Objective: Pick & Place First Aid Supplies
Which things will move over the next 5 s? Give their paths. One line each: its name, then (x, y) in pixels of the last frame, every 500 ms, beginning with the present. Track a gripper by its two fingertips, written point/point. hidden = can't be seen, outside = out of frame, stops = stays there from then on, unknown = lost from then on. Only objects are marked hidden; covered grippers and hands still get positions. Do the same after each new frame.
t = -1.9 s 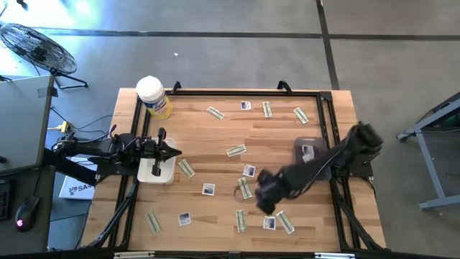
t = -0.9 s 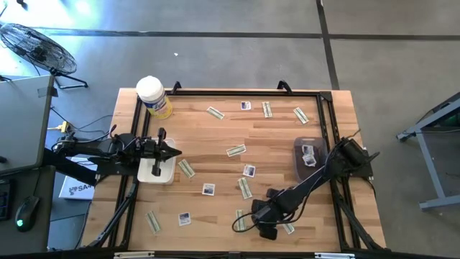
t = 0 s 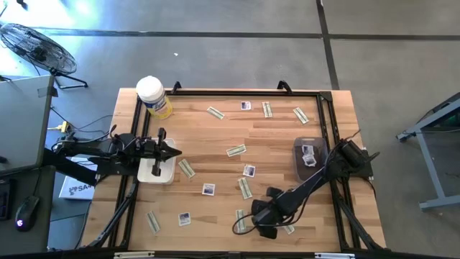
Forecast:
robot's right gripper: (265, 213)/(265, 213) (265, 217)/(266, 213) (264, 218)/(265, 214) (263, 212)/(263, 211) (268, 188)/(268, 188) (300, 153)/(300, 153) (314, 154)/(314, 154) (312, 152)/(312, 152) (311, 154)/(311, 154) (311, 153)/(313, 152) (308, 153)/(311, 152)

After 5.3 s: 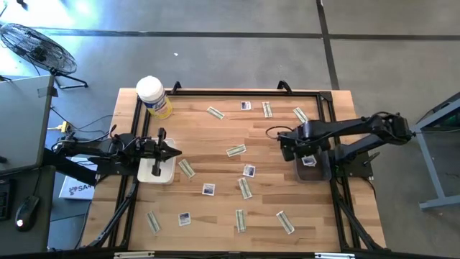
wrapped adhesive bandage: (244, 188) (244, 188) (244, 188) (244, 188) hidden hidden hidden hidden hidden (234, 182) (222, 176)
robot's right gripper: (303, 153)/(305, 153) (257, 156)/(258, 155) (245, 194)/(245, 192) (250, 198)/(249, 196) (246, 198)/(246, 194) (243, 193)/(243, 187) (238, 185)/(238, 178) (238, 182)/(237, 177) (237, 179)/(237, 177) (231, 175)/(231, 175) (217, 167)/(217, 167)

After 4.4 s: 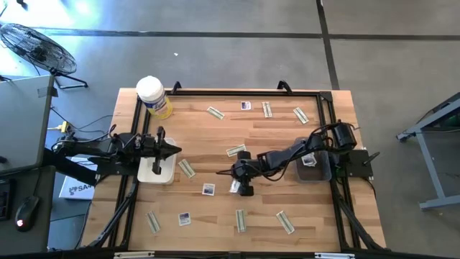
wrapped adhesive bandage: (236, 183) (225, 177) (213, 171) (214, 166) (215, 166) (214, 164) (215, 161) hidden hidden hidden hidden
robot's left gripper: (181, 150)/(181, 150) (180, 153)/(180, 153) (187, 149)/(186, 155) (202, 154)/(201, 161) (215, 158)/(215, 165) (216, 159)/(216, 159) (216, 159)/(216, 159) (209, 156)/(209, 156) (177, 143)/(177, 143) (169, 147)/(169, 147) (169, 154)/(169, 154)
robot's right gripper: (233, 177)/(233, 177) (220, 167)/(220, 167) (211, 161)/(211, 161) (213, 157)/(213, 157) (213, 157)/(213, 157) (213, 156)/(213, 156) (212, 150)/(214, 146) (213, 156)/(215, 149) (215, 163)/(216, 156) (215, 164)/(216, 156) (215, 167)/(216, 159)

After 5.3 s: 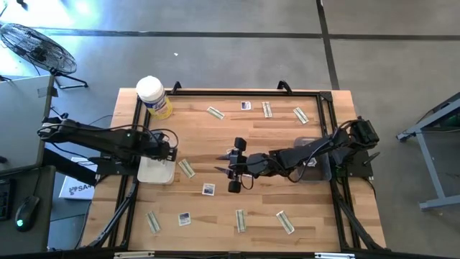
wrapped adhesive bandage: (186, 168) (186, 168) (186, 168) (186, 168) (186, 168) hidden hidden hidden hidden hidden (169, 180)
robot's left gripper: (168, 152)/(168, 152) (173, 152)/(173, 152) (168, 151)/(171, 151) (169, 145)/(172, 147) (187, 164)/(188, 167) (195, 175)/(197, 178) (190, 173)/(193, 176) (189, 174)/(191, 177) (191, 177)/(191, 177) (187, 176)/(187, 176) (161, 168)/(161, 168)
robot's right gripper: (215, 167)/(216, 159) (215, 169)/(216, 161) (214, 168)/(215, 161) (214, 168)/(215, 161) (221, 166)/(223, 158) (224, 166)/(226, 159) (224, 167)/(226, 159) (224, 167)/(226, 159) (224, 167)/(226, 159) (224, 166)/(226, 159) (222, 159)/(224, 152)

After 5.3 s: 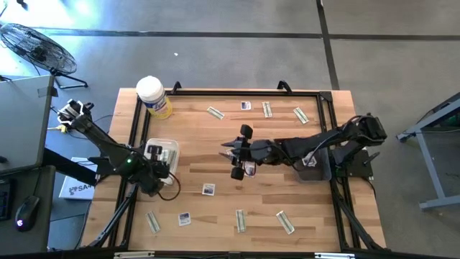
wrapped adhesive bandage: (165, 178) (164, 171) (163, 163) (164, 162) (168, 166) (167, 166) hidden hidden hidden hidden hidden
robot's left gripper: (164, 168)/(164, 168) (171, 165)/(171, 165) (170, 154)/(170, 154) (169, 161)/(169, 161) (171, 164)/(171, 164) (172, 162)/(170, 165) (175, 157)/(175, 161) (172, 161)/(171, 165) (173, 163)/(172, 167) (178, 163)/(177, 167) (187, 153)/(187, 157)
robot's right gripper: (220, 154)/(221, 146) (220, 156)/(221, 148) (220, 154)/(222, 147) (222, 153)/(223, 146) (222, 153)/(223, 146) (222, 153)/(223, 146) (222, 153)/(224, 145) (223, 153)/(224, 146) (223, 155)/(224, 148) (226, 164)/(227, 157) (226, 159)/(228, 154)

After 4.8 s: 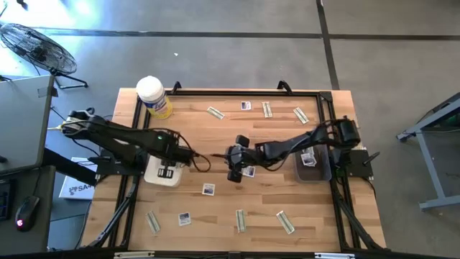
robot's left gripper: (175, 154)/(174, 158) (190, 150)/(190, 154) (197, 152)/(197, 157) (199, 155)/(198, 159) stops

